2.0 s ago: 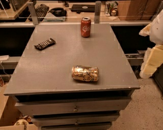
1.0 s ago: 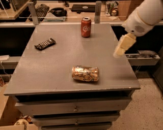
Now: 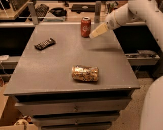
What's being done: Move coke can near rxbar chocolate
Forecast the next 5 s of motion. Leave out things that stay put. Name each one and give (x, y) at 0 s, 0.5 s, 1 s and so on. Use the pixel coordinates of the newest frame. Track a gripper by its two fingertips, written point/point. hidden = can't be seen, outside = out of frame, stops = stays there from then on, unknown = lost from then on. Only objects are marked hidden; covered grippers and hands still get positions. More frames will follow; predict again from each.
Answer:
red coke can: (86, 27) (86, 27) (86, 27) (86, 26) (87, 23) (86, 23) (80, 28) (69, 32) (60, 35) (56, 35) (54, 36)
robot gripper: (91, 36)/(104, 20) (84, 33)/(94, 19) (81, 31)/(89, 20) (81, 28)/(86, 20) (83, 23)/(87, 19) (82, 24)/(86, 16) (77, 29)/(82, 19) (65, 33)/(69, 23) (56, 36)/(60, 26) (51, 37)/(55, 27) (49, 37)/(54, 27)

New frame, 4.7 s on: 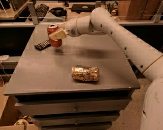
red coke can: (55, 36) (54, 36) (53, 37) (54, 38) (56, 39) (63, 41) (69, 42) (72, 41) stops
robot gripper: (50, 37)/(54, 27) (49, 38)/(54, 27) (47, 39)/(54, 27) (47, 45)/(59, 26) (51, 46)/(63, 26) (55, 48)/(67, 27) (58, 50)/(69, 29) (59, 53)/(70, 31) stops

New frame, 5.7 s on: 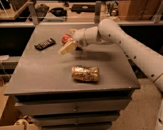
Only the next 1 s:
robot gripper: (59, 53)/(70, 30) (71, 36)/(83, 13) (86, 24)/(98, 4)

